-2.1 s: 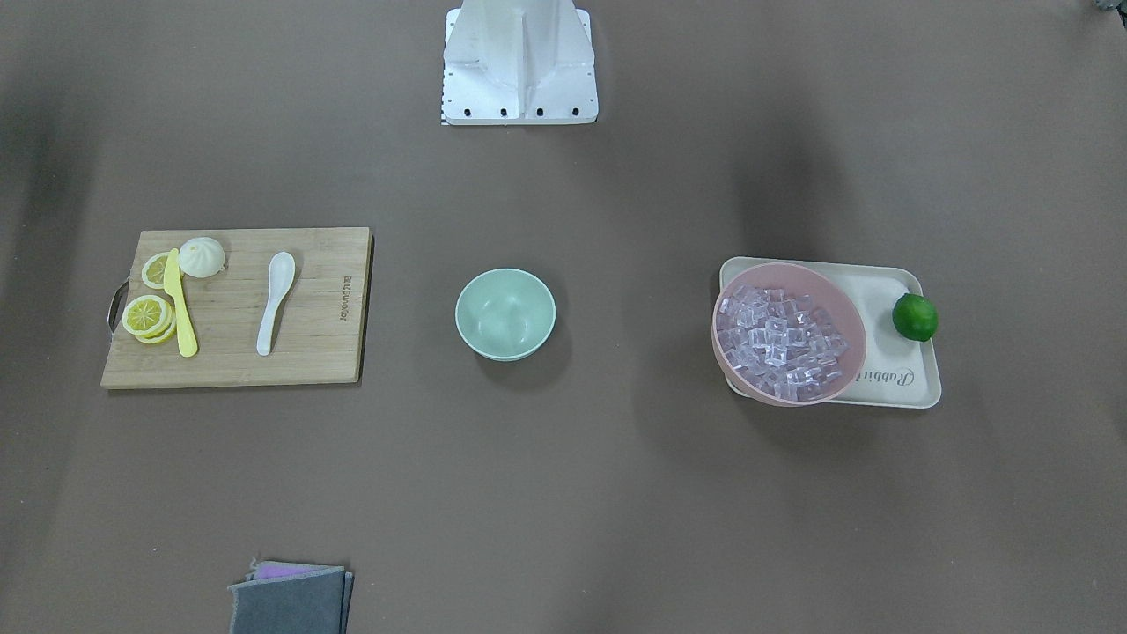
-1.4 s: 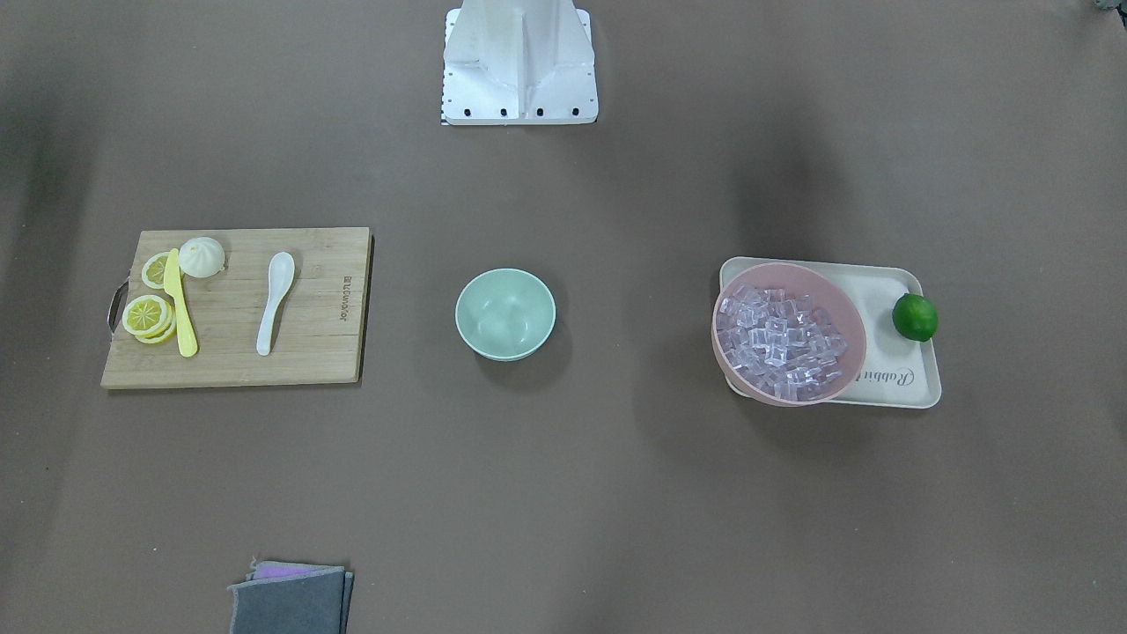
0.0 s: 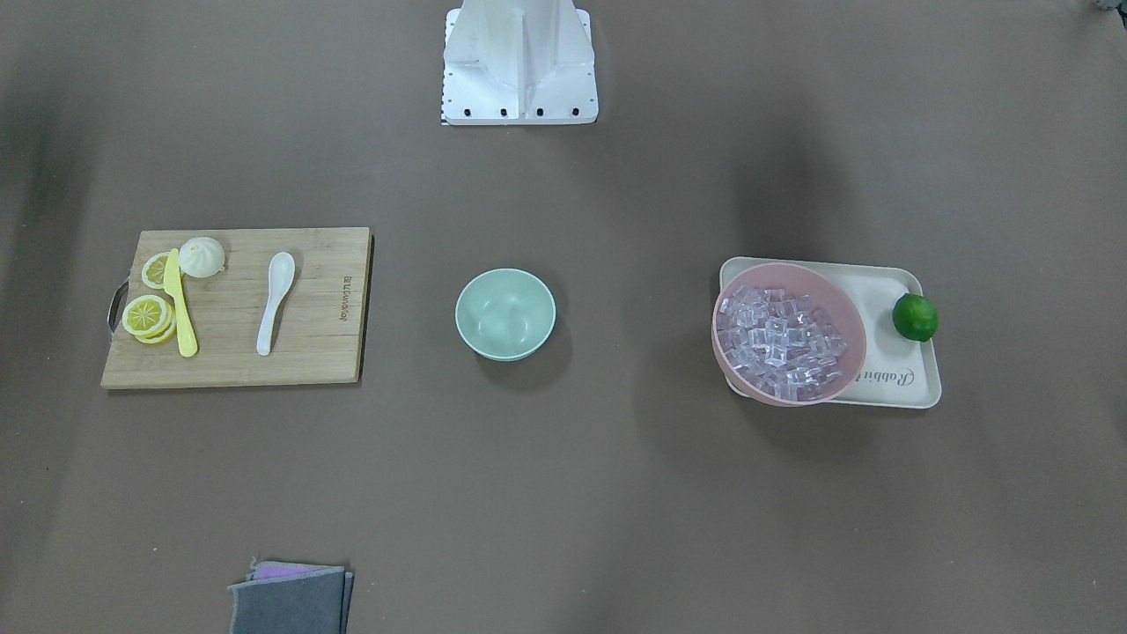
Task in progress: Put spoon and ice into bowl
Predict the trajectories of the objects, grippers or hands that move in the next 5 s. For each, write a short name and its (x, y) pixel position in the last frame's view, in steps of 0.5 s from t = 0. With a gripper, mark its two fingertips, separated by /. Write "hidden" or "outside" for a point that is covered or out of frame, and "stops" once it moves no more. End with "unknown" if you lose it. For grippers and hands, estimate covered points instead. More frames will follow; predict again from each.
robot's left gripper: outside outside outside outside outside/(1100, 229) (1075, 286)/(1001, 251) (954, 306)/(887, 275) (839, 324)/(775, 295) (817, 345)/(756, 319) (807, 362)/(765, 345) (799, 361)/(764, 347)

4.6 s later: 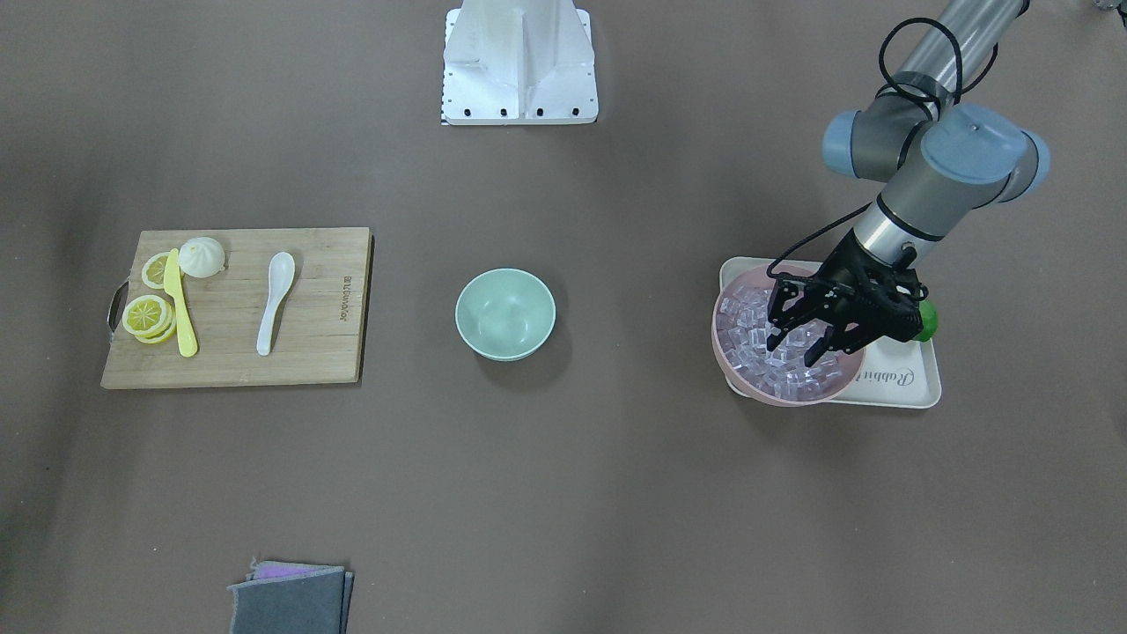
clear ice cube: (777, 336) (777, 336) (777, 336) (776, 336) (775, 336) (774, 336) (774, 336) (774, 333) (746, 336) (718, 339) (682, 340)
robot's left gripper: (805, 363)/(767, 347) (798, 360)/(763, 345) (796, 353)/(769, 341) (794, 350)/(770, 339) (789, 349)/(764, 337) (783, 348)/(767, 341) (775, 336)/(761, 329) (787, 339)/(773, 332) (794, 348)/(779, 341) (754, 351)/(739, 345) (687, 345)/(672, 340)
robot's right gripper: outside outside outside outside outside outside outside outside (86, 281)/(14, 291) (220, 279)/(151, 285) (277, 288)/(212, 292)

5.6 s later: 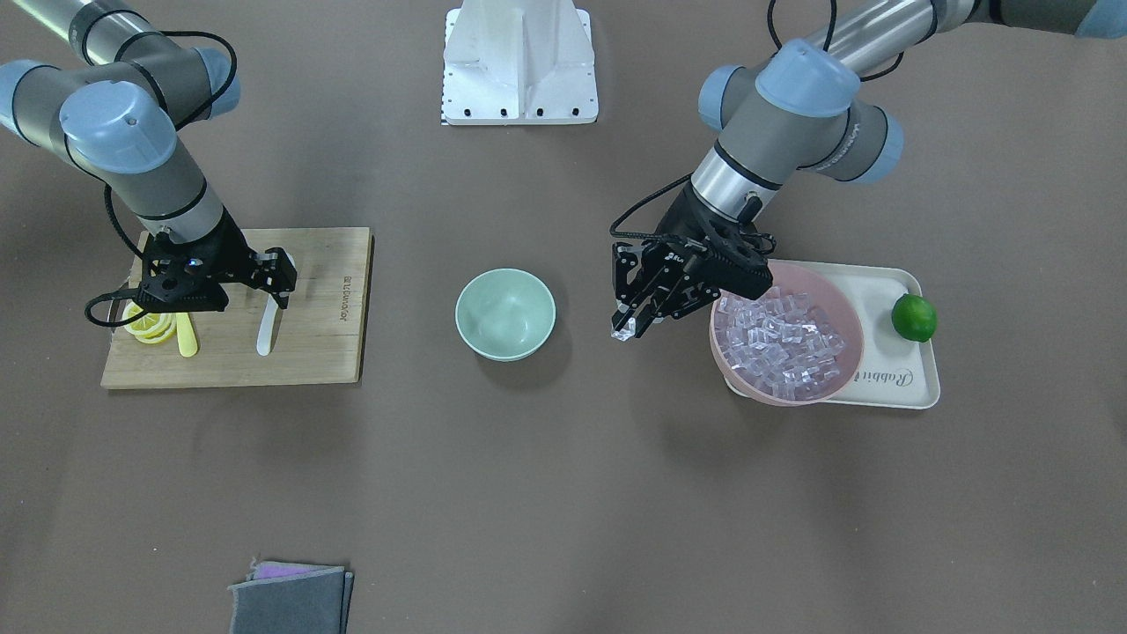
white spoon: (276, 298) (276, 298) (276, 298) (278, 298) (280, 299) (289, 297) (305, 296) (340, 299) (396, 306) (453, 314) (492, 314)
clear ice cube: (622, 331) (609, 325) (597, 319) (595, 318) (594, 317) (577, 306) (541, 301) (515, 308) (514, 319) (513, 330) (510, 336)
robot's left gripper: (633, 336)/(617, 331) (609, 326)/(593, 321) (604, 323)/(589, 318) (604, 323)/(589, 318) (603, 322)/(588, 317) (581, 309)/(566, 304) (530, 293)/(515, 287) (523, 317)/(507, 312) (557, 323)/(504, 304) (702, 316)/(631, 286) (970, 294)/(892, 257)
robot's right gripper: (284, 305)/(226, 308) (288, 316)/(234, 318) (282, 322)/(235, 323) (279, 325)/(251, 325) (281, 324)/(269, 325) (300, 322)/(288, 323) (311, 321)/(299, 322) (336, 317)/(324, 318) (394, 309)/(382, 310) (463, 332)/(451, 333) (499, 344)/(487, 344)

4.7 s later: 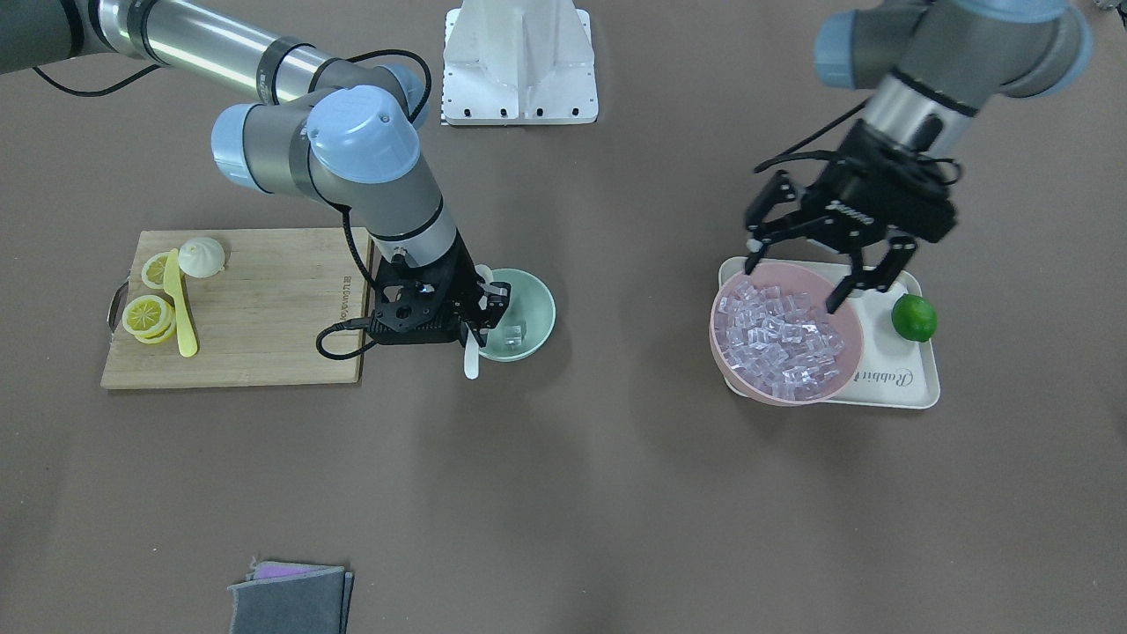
white spoon: (477, 317) (503, 312) (513, 315) (512, 323) stops
robot's left gripper: (815, 311)/(741, 276) (1031, 288)/(952, 252) (1072, 287)/(992, 252) outside/(1051, 253) outside/(1116, 256) outside outside outside stops
robot's right gripper: (482, 343)/(469, 344) (510, 338)/(498, 338) (533, 333)/(500, 334) (455, 324)/(384, 333) (196, 290)/(117, 309) (1, 307)/outside outside outside outside stops

